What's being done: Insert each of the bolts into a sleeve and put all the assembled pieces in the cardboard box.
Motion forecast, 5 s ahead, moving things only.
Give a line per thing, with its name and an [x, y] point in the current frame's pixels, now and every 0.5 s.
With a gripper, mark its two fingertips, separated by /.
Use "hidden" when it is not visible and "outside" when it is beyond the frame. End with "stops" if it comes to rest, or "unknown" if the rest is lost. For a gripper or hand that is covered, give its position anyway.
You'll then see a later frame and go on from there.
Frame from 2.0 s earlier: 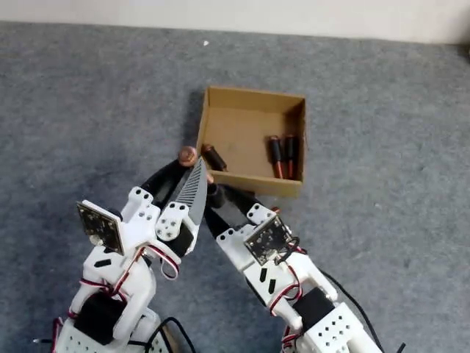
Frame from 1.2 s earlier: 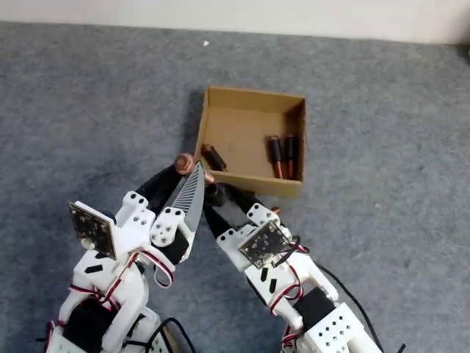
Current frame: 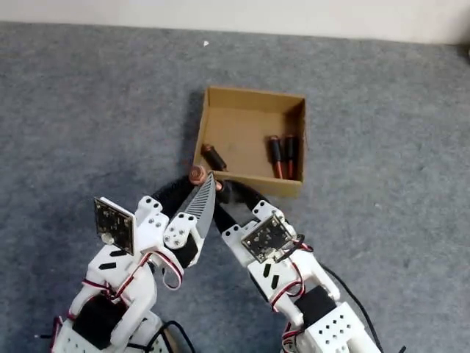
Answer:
copper bolt: [210, 182] [223, 186] [236, 190] [249, 195] [262, 208] [269, 176] [280, 131] hidden hidden [291, 113] [291, 113]
black sleeve: [225, 192] [233, 192] [240, 191] [247, 191] [261, 206] [267, 174] [278, 127] hidden hidden [287, 117] [287, 117]
left gripper: [196, 174]/[212, 172] [179, 178]/[191, 177] [161, 182]/[170, 181] [144, 186]/[148, 186] [146, 201]/[151, 202] stops
right gripper: [214, 196]/[228, 181] [221, 195]/[237, 181] [228, 195]/[245, 181] [235, 194]/[253, 181] [251, 208]/[268, 199] [255, 178]/[274, 170] [268, 128]/[287, 122] [273, 133]/[292, 126] [262, 159]/[285, 144] [242, 200]/[261, 176] [239, 204]/[253, 182]

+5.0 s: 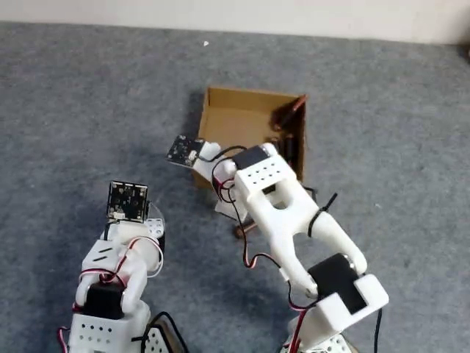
copper bolt: [256, 223] [256, 223] [256, 223] [257, 223] [257, 225] [257, 225] [257, 225] [244, 235] [240, 238] stops
black sleeve: hidden hidden hidden hidden hidden hidden hidden hidden [282, 203] [307, 197] [328, 193]
left gripper: [146, 201]/[151, 202] [146, 201]/[151, 202] [146, 201]/[151, 202] [146, 201]/[151, 202] [146, 201]/[151, 202] [146, 201]/[151, 202] [146, 201]/[151, 202] [140, 201]/[145, 202] [133, 203]/[138, 205] [141, 209]/[145, 213] [185, 219]/[192, 230]
right gripper: [239, 204]/[253, 182] [238, 204]/[247, 181] [239, 200]/[247, 182] [242, 198]/[249, 185] [245, 198]/[253, 185] [278, 206]/[286, 195] [284, 210]/[293, 198] [272, 219]/[281, 207] [279, 213]/[284, 200] [304, 203]/[313, 192] [322, 200]/[334, 189]

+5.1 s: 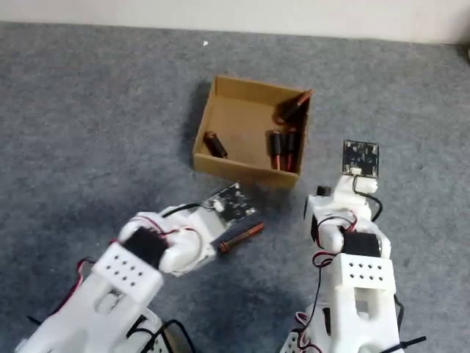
copper bolt: [240, 238] [240, 238] [240, 238] hidden [196, 201] [181, 192] stops
left gripper: [195, 221]/[203, 234] [222, 223]/[234, 245] [229, 229]/[237, 245] [219, 222]/[225, 226] [191, 201]/[199, 196] [176, 196]/[181, 187] [176, 197]/[181, 185] [171, 199]/[183, 181] [156, 184]/[181, 184] [166, 179]/[182, 189] [176, 173]/[182, 194]

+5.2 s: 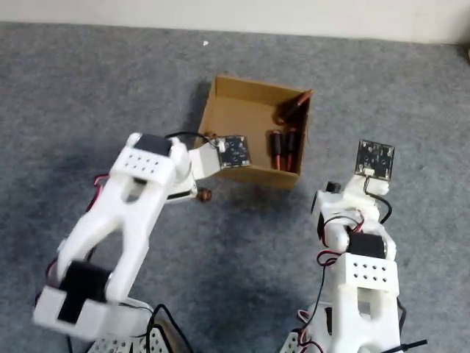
copper bolt: [183, 192] hidden hidden hidden hidden hidden [195, 168] [209, 174] [224, 179] [233, 183] [241, 200]
black sleeve: [340, 190] [340, 190] [340, 190] [338, 189] [319, 193] [291, 200] [262, 207] [258, 208] [254, 208] stops
left gripper: [180, 171]/[182, 196] [188, 181]/[186, 198] [188, 182]/[188, 193] [179, 177]/[183, 184] [175, 169]/[183, 174] [178, 160]/[190, 163] [181, 151]/[197, 152] [196, 156]/[211, 156] [211, 162]/[226, 161] [221, 168]/[235, 166] [231, 186]/[248, 188]
right gripper: [334, 196]/[347, 187] [334, 196]/[347, 187] [334, 196]/[347, 187] [332, 196]/[344, 186] [312, 198]/[326, 189] [281, 203]/[297, 195] [250, 207]/[269, 200] [245, 208]/[264, 200] [240, 209]/[260, 199] stops

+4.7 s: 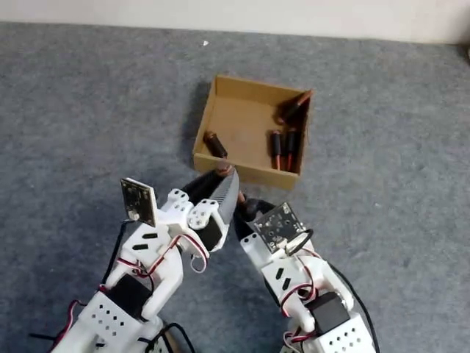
copper bolt: [234, 185] [247, 210] [265, 211] [278, 204] [280, 201] hidden hidden [265, 140] [254, 141] [248, 142] [248, 142]
black sleeve: [252, 209] [250, 210] [264, 207] [277, 200] [279, 183] [279, 146] [274, 135] [265, 140] [254, 141] [248, 143] [248, 143]
bolt with black sleeve: [276, 150] [276, 150] [276, 150] [276, 150] [276, 150] hidden hidden [249, 156] [243, 160] stops
left gripper: [222, 170]/[236, 168] [236, 196]/[256, 202] [203, 195]/[225, 207] [156, 185]/[167, 195] [142, 189]/[149, 193] [142, 189]/[149, 193] [142, 189]/[149, 193] [142, 189]/[149, 193] [136, 187]/[142, 190] [125, 193]/[130, 195] [120, 213]/[126, 214]
right gripper: [237, 209]/[257, 199] [238, 210]/[256, 200] [252, 203]/[271, 194] [265, 197]/[284, 190] [266, 181]/[286, 173] [266, 143]/[286, 135] [272, 131]/[290, 125] [281, 141]/[296, 139] [292, 154]/[304, 155] [299, 180]/[307, 180] [292, 232]/[301, 232]

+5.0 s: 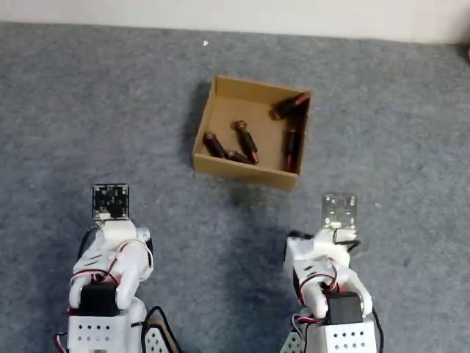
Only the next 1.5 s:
left gripper: [120, 213]/[126, 214] [122, 224]/[127, 225] [123, 235]/[128, 236] [123, 238]/[128, 238]
right gripper: [292, 232]/[301, 232] [292, 239]/[301, 240] [292, 246]/[300, 247] [292, 248]/[300, 249]

